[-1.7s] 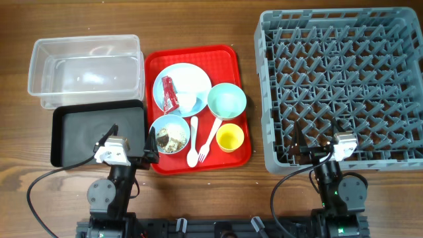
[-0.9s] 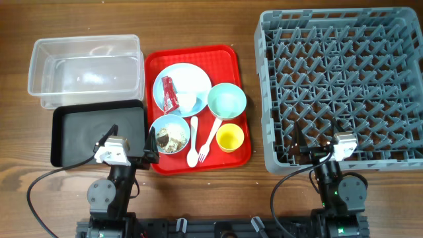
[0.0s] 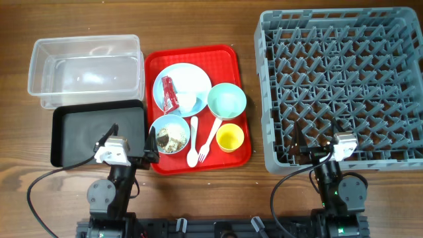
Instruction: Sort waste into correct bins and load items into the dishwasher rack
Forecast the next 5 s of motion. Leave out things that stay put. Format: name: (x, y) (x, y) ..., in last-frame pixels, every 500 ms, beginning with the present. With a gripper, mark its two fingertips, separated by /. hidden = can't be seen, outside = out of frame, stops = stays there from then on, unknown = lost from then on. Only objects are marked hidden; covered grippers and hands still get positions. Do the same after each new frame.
red wrapper: (170, 95) (170, 95) (170, 95) (171, 93) (176, 87) (107, 52) hidden (99, 91) stops
crumpled white napkin: (186, 102) (186, 102) (186, 102) (186, 102) (185, 100) (122, 64) hidden (114, 73) stops
light blue bowl: (170, 134) (170, 134) (170, 134) (170, 134) (170, 134) (170, 134) (170, 134) (170, 134) (169, 132) (148, 126) (130, 119)
rice and food scraps: (171, 138) (171, 138) (171, 138) (171, 138) (171, 138) (171, 138) (171, 138) (171, 138) (171, 136) (148, 129) (129, 130)
robot's left gripper: (117, 125)/(152, 128) (120, 126)/(152, 125) (128, 116)/(159, 110) (152, 84)/(180, 80) (180, 100)/(180, 100) (117, 63)/(117, 62) (120, 88)/(142, 78) (180, 126)/(200, 127) (190, 133)/(190, 133) (177, 122)/(177, 122) (141, 114)/(141, 114)
robot's right gripper: (296, 122)/(331, 119) (298, 117)/(331, 116) (294, 105)/(328, 106) stops

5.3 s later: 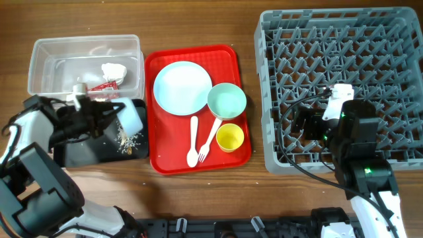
light blue bowl: (129, 116) (116, 110) (137, 103) (157, 95) (176, 87) stops
rice and food scraps: (126, 138) (112, 136) stops
yellow cup: (230, 138) (230, 138) (230, 138) (230, 138) (230, 138) (230, 138) (228, 138) (225, 105) (236, 92) (243, 100) (247, 102)
robot's left gripper: (124, 105)/(124, 105) (107, 100)/(107, 100) (105, 97)/(105, 97) (159, 107)/(159, 107) (189, 81)/(189, 81) (187, 98)/(199, 99) (216, 136)/(225, 139) (216, 107)/(216, 108) (231, 96)/(231, 96) (237, 104)/(237, 104) (242, 108)/(242, 108)
robot's right gripper: (294, 106)/(328, 108) (294, 106)/(328, 108) (294, 106)/(328, 108) (294, 106)/(328, 108) (294, 106)/(328, 107) (294, 106)/(328, 108) (294, 106)/(328, 108) (290, 106)/(323, 107) (249, 115)/(256, 92) (250, 114)/(252, 96) (251, 115)/(251, 95)

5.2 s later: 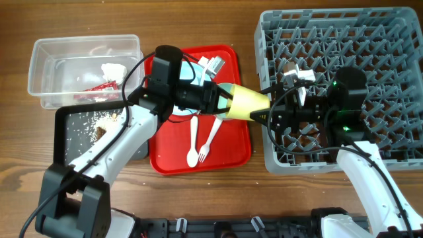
yellow cup: (249, 103) (268, 96) (323, 105) stops
mint green bowl: (227, 101) (227, 101) (227, 101) (227, 101) (226, 101) (233, 85) (281, 18) (294, 22) (303, 22) stops
robot's left gripper: (242, 106)/(243, 106) (177, 103)/(190, 96) (134, 109)/(155, 102) (133, 110)/(156, 103) (121, 119)/(147, 110) stops
robot's right gripper: (251, 114)/(251, 98) (268, 103)/(282, 100) (323, 112)/(345, 118) (318, 88)/(349, 98) (233, 94)/(253, 92) (243, 100)/(243, 100) (335, 6)/(335, 6) (317, 24)/(317, 24) (297, 34)/(305, 30) (273, 47)/(287, 42) (318, 23)/(332, 31)

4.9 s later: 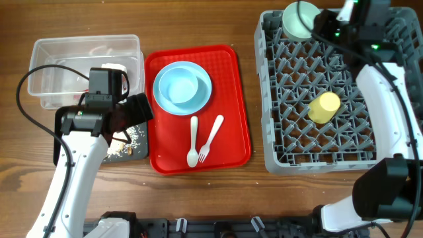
light blue bowl: (178, 86) (178, 86) (178, 86) (178, 86) (178, 86) (178, 86) (178, 86) (178, 86) (178, 86) (190, 76) (226, 46)
mint green bowl: (301, 21) (302, 21) (303, 21) (302, 22) hidden hidden (293, 33) (288, 39) (279, 51) stops
robot's left gripper: (120, 117)/(148, 107) (120, 117)/(148, 107) (120, 117)/(148, 107) (120, 117)/(148, 107) (120, 117)/(148, 107) (120, 117)/(148, 107) (120, 117)/(148, 107) (120, 117)/(148, 107) (120, 118)/(149, 108) (96, 136)/(125, 116) (96, 136)/(125, 116)
robot's right gripper: (316, 19)/(332, 24) (312, 35)/(322, 44) (312, 31)/(318, 37) (315, 34)/(315, 35) (356, 20)/(356, 20) (337, 19)/(337, 19) (301, 26)/(301, 26) (279, 47)/(281, 45) (225, 63)/(244, 54) (192, 87)/(204, 84) (225, 63)/(225, 63)

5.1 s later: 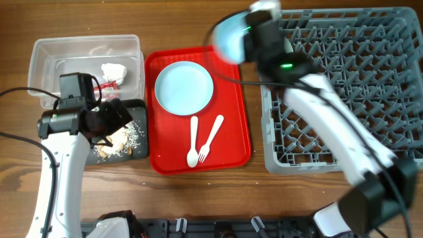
light blue bowl: (235, 38) (366, 26) (356, 31) (346, 35) (337, 40) hidden hidden (311, 53) stops
white plastic fork: (210, 139) (210, 139) (210, 139) (210, 139) (210, 139) (210, 139) (209, 139) (208, 139) (224, 132) (280, 106) (280, 110)
robot's right gripper: (272, 27)/(272, 27) (378, 23)/(378, 23) (337, 34)/(340, 33) (363, 22)/(363, 22) (340, 34)/(344, 32) (269, 62)/(295, 57) (192, 148)/(215, 150) (199, 148)/(219, 152) (211, 142)/(217, 143) (280, 120)/(286, 120) (263, 91)/(283, 90)

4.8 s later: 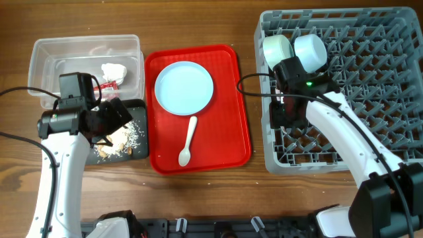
white plastic spoon: (188, 142) (188, 142) (196, 141) (256, 106) hidden hidden hidden hidden hidden hidden hidden
light blue plate: (184, 88) (184, 88) (184, 88) (184, 88) (184, 88) (184, 88) (192, 95) (251, 65) (319, 77) (321, 98) (321, 93)
robot's right gripper: (276, 121)/(295, 120) (190, 121)/(210, 115) (193, 145)/(204, 144) (239, 110)/(241, 110) (277, 115)/(294, 114) (218, 63)/(236, 62) (214, 103)/(221, 104) (270, 71)/(270, 71) (354, 81)/(354, 81) (341, 83)/(351, 85) (345, 80)/(367, 93)

